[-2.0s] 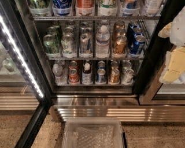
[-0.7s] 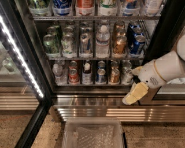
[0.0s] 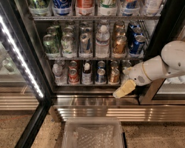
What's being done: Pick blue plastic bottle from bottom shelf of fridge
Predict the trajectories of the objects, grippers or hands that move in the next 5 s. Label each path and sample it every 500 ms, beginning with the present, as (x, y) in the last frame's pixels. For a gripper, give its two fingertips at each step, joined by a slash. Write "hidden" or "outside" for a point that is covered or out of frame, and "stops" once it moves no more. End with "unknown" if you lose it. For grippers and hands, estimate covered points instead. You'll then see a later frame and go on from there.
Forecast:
dark plastic bottle with blue label: (87, 66) (87, 66) (87, 66) (87, 66) (87, 66) (87, 66) (87, 66) (85, 66) (84, 66) (81, 67) (80, 67)
robot gripper with yellow fingers: (114, 96)/(123, 72) (105, 95)/(113, 72) (95, 92)/(102, 70) (94, 92)/(102, 70) (90, 90)/(99, 68) (88, 86)/(96, 67) (87, 85)/(94, 68) (84, 85)/(92, 66) (82, 86)/(89, 64) (81, 84)/(87, 65) (80, 79)/(86, 66)

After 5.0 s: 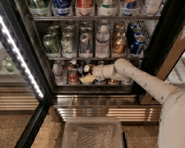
dark plastic bottle with blue label: (87, 75) (87, 75) (87, 75) (87, 75) (87, 75) (88, 75) (88, 75) (88, 76) (89, 78) (90, 79) (90, 79)
robot gripper with yellow fingers: (80, 79)/(86, 66) (81, 77)/(85, 68) (81, 77)/(86, 68) (81, 76)/(86, 68) (81, 76)/(86, 67) (81, 76)/(86, 67) (82, 75)/(87, 66) (82, 77)/(87, 67) (83, 79)/(88, 68) (83, 80)/(89, 69) (83, 80)/(88, 70)

